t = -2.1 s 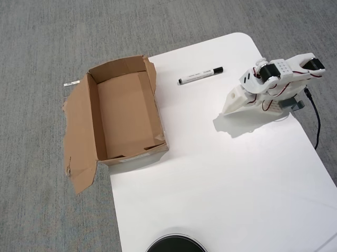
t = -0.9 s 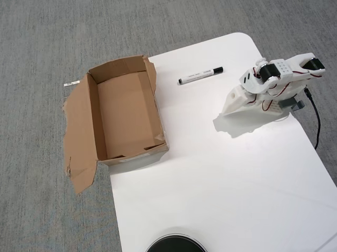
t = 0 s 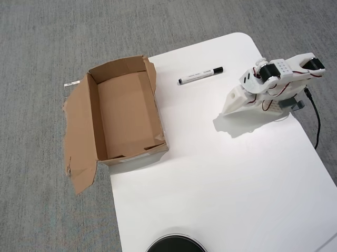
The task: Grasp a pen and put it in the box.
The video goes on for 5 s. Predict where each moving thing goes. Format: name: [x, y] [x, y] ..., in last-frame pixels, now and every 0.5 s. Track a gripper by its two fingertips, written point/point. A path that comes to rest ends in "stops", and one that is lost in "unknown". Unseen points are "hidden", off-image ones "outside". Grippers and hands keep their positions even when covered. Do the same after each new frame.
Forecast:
gripper: [224, 112]/[224, 112] [224, 112]/[224, 112] [219, 108]/[219, 108] [217, 92]/[217, 92] [202, 55]/[202, 55] [198, 22]/[198, 22] [185, 25]/[185, 25] [185, 35]/[185, 35] [197, 55]/[196, 55] [198, 61]/[198, 61] [200, 69]/[200, 69]

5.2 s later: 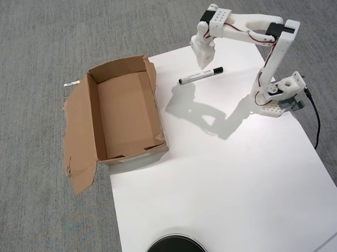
white marker pen with black cap: [201, 76] [201, 76] [201, 76] [201, 76] [201, 76] [201, 77] [203, 81] [198, 74] [189, 69] [177, 67] [155, 60]
gripper: [200, 70]/[200, 69] [203, 71]/[202, 68] [205, 75]/[201, 69] [208, 80]/[205, 75] [210, 83]/[207, 77] [211, 84]/[208, 79] [213, 84]/[212, 83] [205, 76]/[205, 75] [198, 67]/[197, 65] [185, 65]/[184, 63] [167, 70]/[166, 68]

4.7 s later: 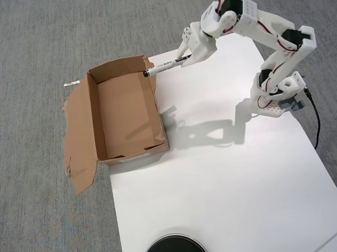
white marker pen with black cap: [171, 64] [144, 56] [128, 61] [126, 83] [129, 97] [127, 120] [115, 129] [110, 132] stops
gripper: [180, 66]/[179, 64] [153, 65]/[153, 63] [128, 69]/[129, 68] [128, 91]/[130, 92] [132, 103]/[133, 103] [125, 104]/[133, 104] [119, 92]/[127, 93] [130, 61]/[131, 62] [183, 41]/[183, 42] [202, 54]/[202, 54] [203, 79]/[203, 80]

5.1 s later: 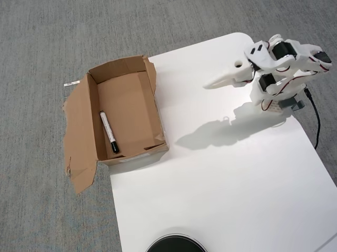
gripper: [202, 86]/[203, 87] [212, 103]/[212, 103] [219, 110]/[220, 110] [223, 109]/[224, 109] stops

